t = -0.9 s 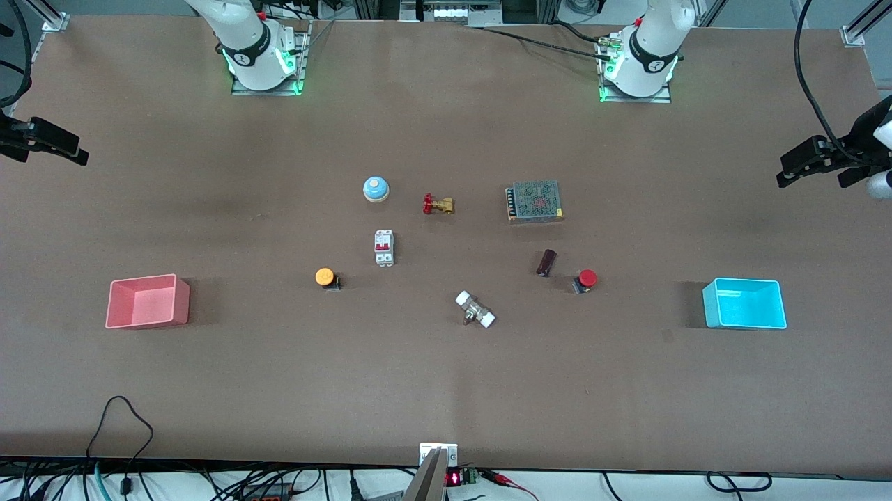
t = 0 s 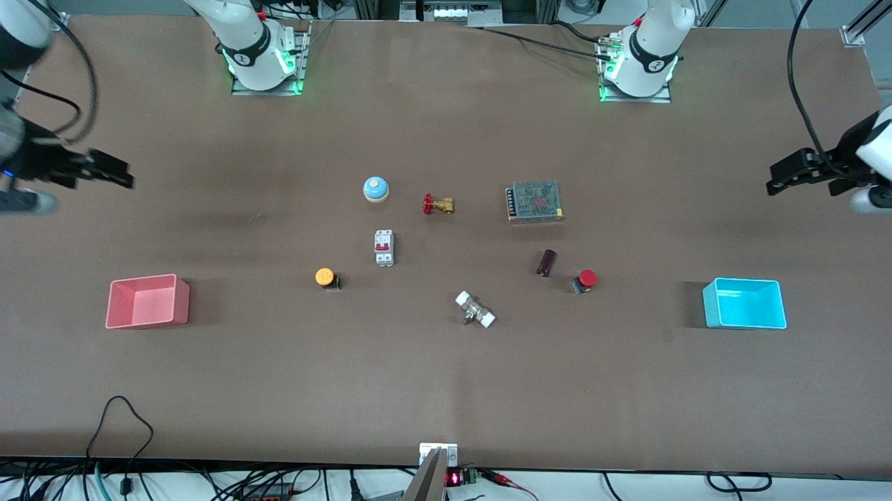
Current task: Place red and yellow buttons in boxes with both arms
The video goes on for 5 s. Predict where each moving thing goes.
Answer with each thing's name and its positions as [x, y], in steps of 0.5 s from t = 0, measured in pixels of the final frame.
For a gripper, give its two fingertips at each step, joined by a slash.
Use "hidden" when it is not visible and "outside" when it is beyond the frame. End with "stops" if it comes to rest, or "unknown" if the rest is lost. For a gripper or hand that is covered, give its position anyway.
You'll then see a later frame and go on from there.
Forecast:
yellow push button: [328, 278] [328, 278] [328, 278] [328, 278] [328, 278] [328, 278] [328, 278] [328, 278] [296, 282] [235, 289] [175, 296]
red push button: [584, 281] [584, 281] [584, 281] [584, 281] [584, 281] [584, 281] [593, 286] [636, 289] [684, 292] [707, 296] [730, 300]
robot's left gripper: [771, 190]/[828, 191] [700, 220]/[751, 220] [616, 273]/[658, 266] [574, 285]/[611, 278] [569, 283]/[602, 277] [572, 282]/[595, 277] [578, 284]/[594, 280] [626, 286]/[644, 282] [699, 290]/[717, 289] [745, 294]/[763, 294] [742, 300]/[759, 302]
robot's right gripper: [77, 184]/[129, 184] [220, 244]/[266, 244] [274, 258]/[316, 256] [292, 270]/[331, 266] [301, 276]/[339, 273] [309, 276]/[346, 273] [311, 280]/[345, 277] [316, 281]/[341, 279] [320, 282]/[338, 280] [296, 298]/[314, 297] [180, 305]/[200, 306]

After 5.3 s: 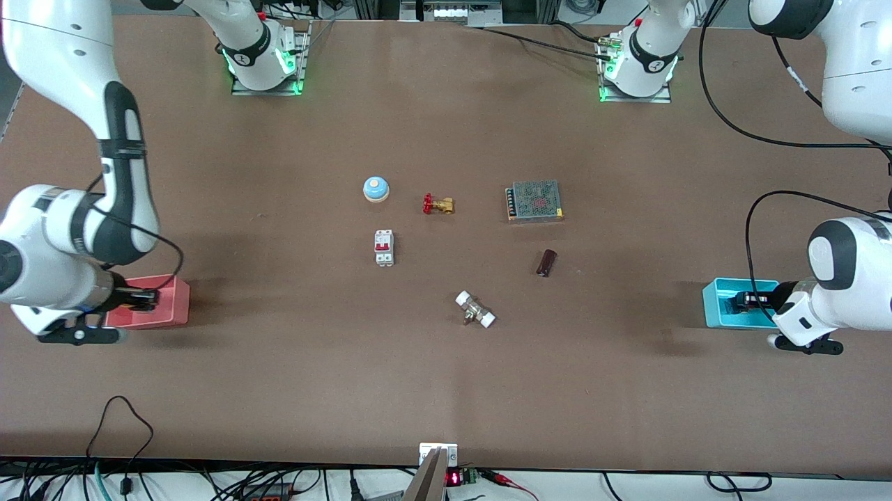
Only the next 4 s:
robot's left gripper: [738, 301]/[756, 302] [735, 309]/[774, 313] [737, 312]/[784, 315] [738, 275]/[792, 276] [762, 213]/[823, 214] [776, 195]/[839, 195] [780, 196]/[843, 195] [788, 198]/[852, 195] [803, 175]/[869, 172]
robot's right gripper: [131, 301]/[152, 302] [121, 298]/[141, 297] [138, 299]/[156, 299] [144, 303]/[162, 303] [144, 306]/[167, 307] [115, 299]/[154, 301] [88, 262]/[130, 260] [80, 222]/[127, 218] [22, 187]/[79, 186]

